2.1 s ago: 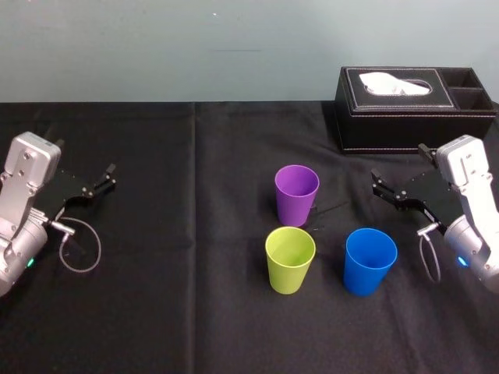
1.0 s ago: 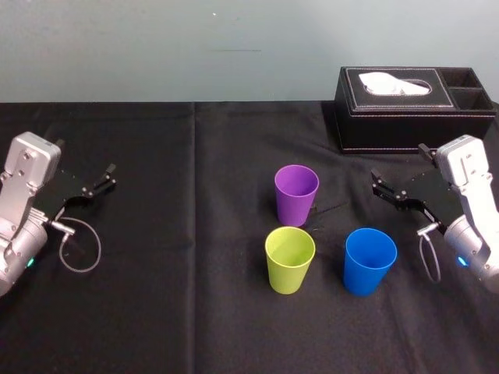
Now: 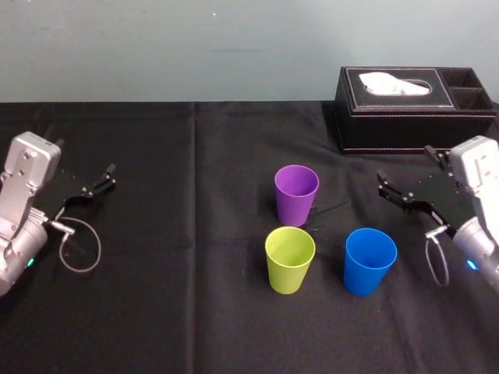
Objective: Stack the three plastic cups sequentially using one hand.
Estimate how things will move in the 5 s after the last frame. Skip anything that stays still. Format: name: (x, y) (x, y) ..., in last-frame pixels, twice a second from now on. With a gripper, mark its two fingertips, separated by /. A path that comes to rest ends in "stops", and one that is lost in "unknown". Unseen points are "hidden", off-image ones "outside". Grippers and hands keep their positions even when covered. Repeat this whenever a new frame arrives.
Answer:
blue plastic cup: (369, 261) (369, 261) (369, 261) (369, 261) (369, 261) (369, 261) (369, 260) (370, 259) (371, 257) (374, 247) (371, 207)
robot's right gripper: (380, 169)/(424, 148) (407, 191)/(452, 167) (404, 252)/(440, 217) (381, 289)/(412, 249) (373, 286)/(403, 248) (362, 280)/(391, 244) (348, 264)/(377, 231) (351, 262)/(375, 234) (352, 260)/(374, 236) (358, 251)/(381, 227) (354, 207)/(378, 182)

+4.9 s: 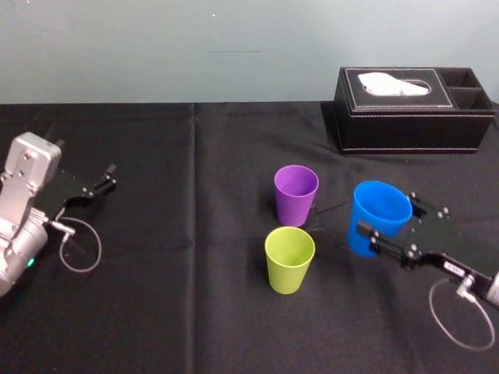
blue plastic cup: (378, 217) (343, 169) (311, 147) (299, 156) (296, 166) (296, 182) (296, 189) stops
robot's right gripper: (357, 217)/(381, 192) (322, 162)/(347, 137) (291, 149)/(315, 125) (279, 157)/(302, 135) (279, 166)/(301, 144) (278, 168)/(304, 142) (276, 171)/(306, 140) (292, 174)/(323, 142) (312, 248)/(337, 210) (312, 291)/(334, 252) (296, 286)/(318, 248)

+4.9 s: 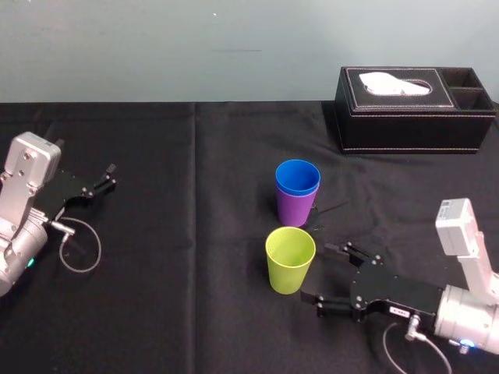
lime green plastic cup: (289, 259) (289, 259) (289, 259) (288, 259) (288, 259) (306, 224) (324, 189) (322, 145) (310, 136) (302, 148) (300, 156)
robot's right gripper: (299, 288)/(321, 249) (285, 282)/(307, 243) (272, 275)/(293, 236) (274, 271)/(291, 241) (275, 269)/(291, 241) (291, 244)/(310, 216) (308, 194)/(331, 169) (305, 147)/(329, 127) (294, 139)/(317, 121) (287, 152)/(309, 133) (286, 159)/(307, 141)

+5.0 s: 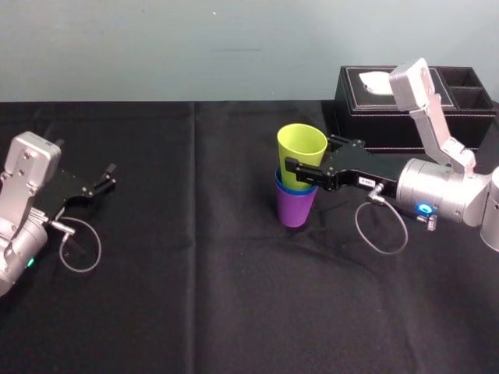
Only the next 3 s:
lime green plastic cup: (300, 156) (300, 156) (298, 175) (297, 180) stops
robot's right gripper: (286, 159)/(307, 141) (286, 158)/(307, 140) (283, 161)/(310, 138) (283, 162)/(312, 137) (316, 144)/(349, 123) (369, 141)/(407, 126) (379, 152)/(417, 139)

